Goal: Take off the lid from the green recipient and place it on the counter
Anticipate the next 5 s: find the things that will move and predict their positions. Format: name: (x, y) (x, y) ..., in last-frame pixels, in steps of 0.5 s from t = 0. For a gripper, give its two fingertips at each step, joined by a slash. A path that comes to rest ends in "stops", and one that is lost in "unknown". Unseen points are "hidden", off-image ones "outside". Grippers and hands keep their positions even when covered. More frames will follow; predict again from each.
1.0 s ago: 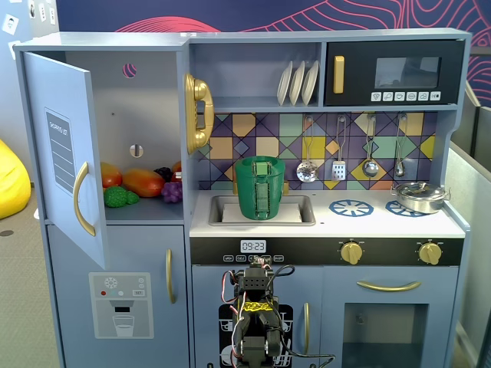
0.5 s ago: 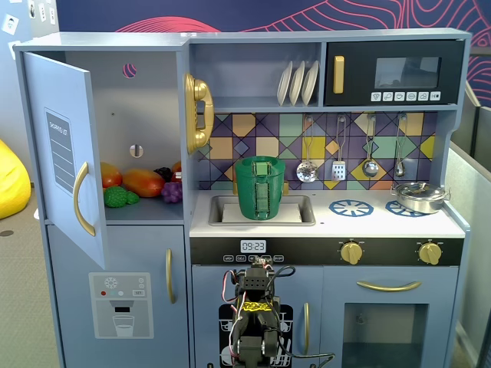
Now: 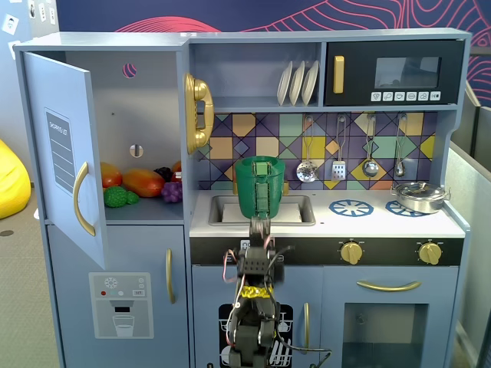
green lid: (260, 166) (260, 166) (260, 166) (260, 166) (260, 166) (259, 165) (272, 170) (305, 184) (338, 198) (348, 211) (346, 212)
black robot gripper: (267, 249)/(255, 249) (264, 193)/(245, 194) (266, 185)/(247, 185) (269, 177)/(250, 177) (271, 169)/(253, 169) (269, 167)/(253, 167) (279, 171)/(264, 171) (308, 184)/(294, 185) (338, 197)/(324, 199) (347, 209)/(333, 212) (348, 210)/(328, 213)

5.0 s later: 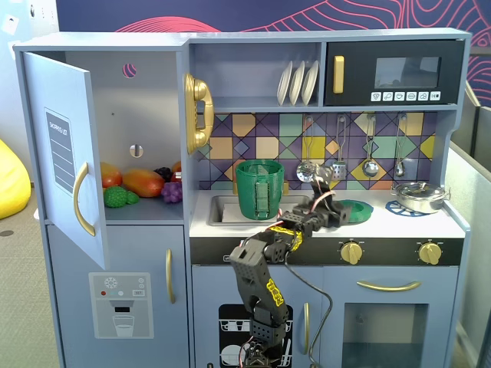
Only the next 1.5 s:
black robot gripper: (348, 210)/(328, 213) (302, 209)/(284, 209) (276, 254)/(264, 254) (265, 276)/(257, 276)

